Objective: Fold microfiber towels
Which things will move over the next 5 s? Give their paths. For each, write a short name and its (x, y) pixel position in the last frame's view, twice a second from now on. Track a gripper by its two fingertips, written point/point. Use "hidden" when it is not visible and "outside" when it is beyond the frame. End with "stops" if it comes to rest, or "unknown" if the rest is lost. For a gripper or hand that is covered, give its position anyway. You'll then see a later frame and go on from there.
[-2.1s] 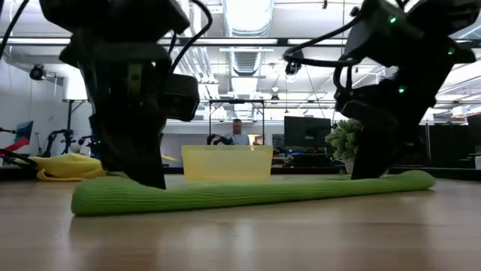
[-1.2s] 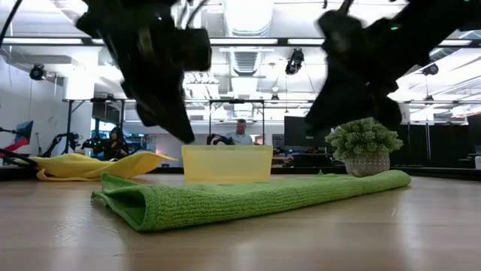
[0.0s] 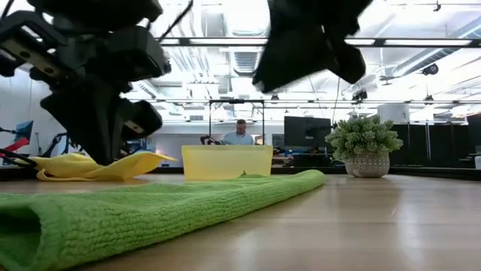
green microfiber towel: (139, 208) (139, 208) (139, 208) (139, 208) (139, 208) (139, 208) (141, 211) (143, 214) (142, 215) (135, 211) (125, 200)
robot's left gripper: (105, 160)/(105, 160) outside outside (46, 170)/outside (54, 190)/outside (33, 194)/outside outside outside outside outside outside
robot's right gripper: (249, 80)/(257, 87) (158, 69)/(170, 89) (77, 142)/(112, 146) (209, 218)/(184, 183) (183, 215)/(161, 178) (176, 208)/(160, 173) (173, 205)/(158, 171) (254, 248)/(212, 203) outside/(158, 226) (165, 223)/(165, 222) (113, 121)/(113, 121)

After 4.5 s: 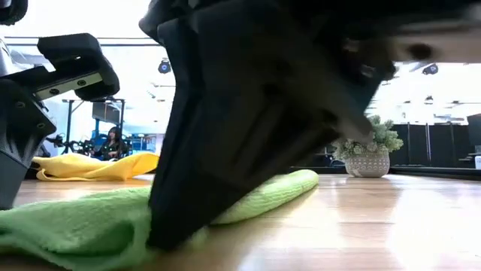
green microfiber towel: (135, 211) (125, 200) (115, 189) (105, 178) (130, 172) (154, 167) (174, 165) (189, 167) (205, 166) (214, 167) (222, 169)
robot's left gripper: outside outside outside outside (2, 102)/(2, 102) (82, 119)/(82, 119) (148, 121)/(148, 121) (182, 125)/(182, 125) (199, 133)/(199, 133) (203, 140)/(203, 140) (208, 135)/(208, 135)
robot's right gripper: (165, 223)/(165, 222) (113, 121)/(113, 121) (85, 76)/(85, 76) (76, 112)/(76, 112) (112, 44)/(112, 44) (220, 75)/(220, 75) (233, 108)/(233, 108) (248, 130)/(248, 131) (277, 130)/(277, 130) (286, 146)/(286, 146) (296, 160)/(296, 160)

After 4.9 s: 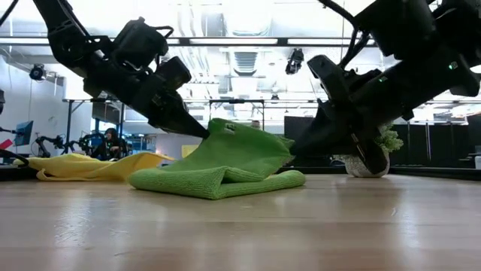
green microfiber towel: (222, 167) (221, 175) (220, 181) (220, 181) (220, 181) (220, 181) (220, 181) (220, 182) (221, 182) (221, 182) (226, 181)
robot's left gripper: (208, 136)/(208, 136) (209, 136)/(209, 136) (222, 134)/(223, 131) (199, 153)/(199, 146) stops
robot's right gripper: (293, 156)/(293, 156) (297, 163)/(297, 163) (285, 124)/(289, 128) (276, 143)/(278, 145) (279, 153)/(283, 156) (273, 166)/(275, 167) (273, 165)/(274, 166) (272, 166)/(276, 166) (281, 173)/(283, 174) (282, 174)/(282, 174) (283, 161)/(283, 161)

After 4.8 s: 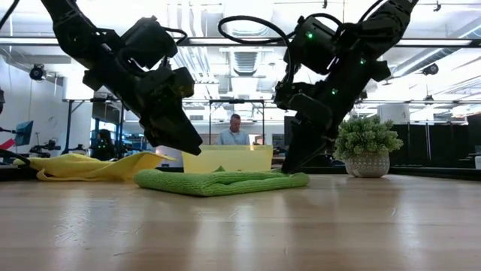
green microfiber towel: (222, 182) (232, 180) (241, 177) (251, 181) (256, 183) (259, 184) (266, 185) (273, 186) (279, 187) (284, 187) (284, 187)
robot's left gripper: (199, 152)/(200, 143) (199, 152)/(200, 144) (198, 153)/(199, 144) (198, 153)/(199, 144) (196, 153)/(199, 141) (210, 129)/(213, 118) (225, 182)/(237, 180) (219, 184)/(217, 183) (204, 121)/(200, 115) (193, 143)/(181, 148) (184, 196)/(168, 205)
robot's right gripper: (283, 171)/(283, 171) (296, 162)/(296, 162) (302, 140)/(302, 140) (329, 165)/(329, 165) (317, 149)/(320, 154) (299, 154)/(296, 154) (322, 179)/(310, 174) (362, 199)/(343, 195) (382, 171)/(366, 174) (392, 138)/(356, 141) (392, 156)/(356, 152)

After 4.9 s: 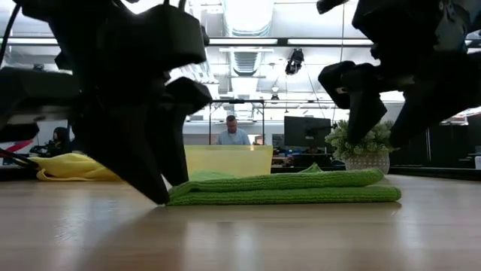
green microfiber towel: (284, 187) (285, 187) (286, 188) (286, 188) (291, 183) (298, 174) (306, 165) (308, 159) (307, 157) (310, 160) (313, 164)
robot's left gripper: (183, 191)/(168, 199) (186, 198)/(171, 207) (187, 199)/(172, 208) (174, 214)/(173, 215) (182, 145)/(182, 145) (193, 127)/(193, 127) (206, 138)/(206, 138) (199, 130)/(199, 130) (229, 133)/(229, 133) (250, 127)/(250, 127) (221, 110)/(221, 110)
robot's right gripper: (387, 148)/(351, 145) (402, 174)/(363, 166) (410, 227)/(369, 213) (383, 216)/(380, 215) (440, 161)/(439, 162) (453, 134)/(452, 134) (416, 147)/(415, 147) (370, 127)/(369, 128) (366, 156)/(366, 156) (364, 164)/(364, 164) (385, 124)/(384, 124)

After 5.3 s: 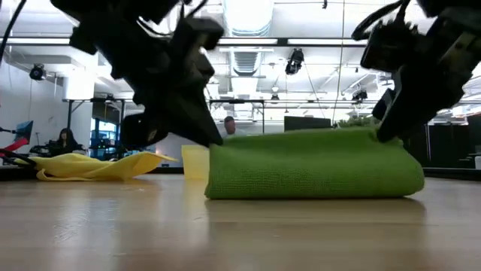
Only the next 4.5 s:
green microfiber towel: (315, 166) (312, 171) (310, 175) (306, 177) (300, 177) stops
robot's left gripper: (218, 148)/(218, 148) (228, 167)/(228, 167) (225, 170)/(225, 170) (224, 171)/(227, 169) (208, 163)/(220, 151) (234, 139)/(244, 125) (233, 145)/(241, 133) (226, 170)/(233, 162) (221, 197)/(229, 191) (223, 196)/(228, 190)
robot's right gripper: (378, 145)/(378, 145) (386, 184)/(386, 184) (363, 168)/(363, 168) (341, 164)/(342, 166) (321, 104)/(319, 114) (301, 96)/(297, 104) (254, 160)/(254, 160) (277, 128)/(277, 128) (290, 123)/(286, 126) (313, 152)/(301, 150)

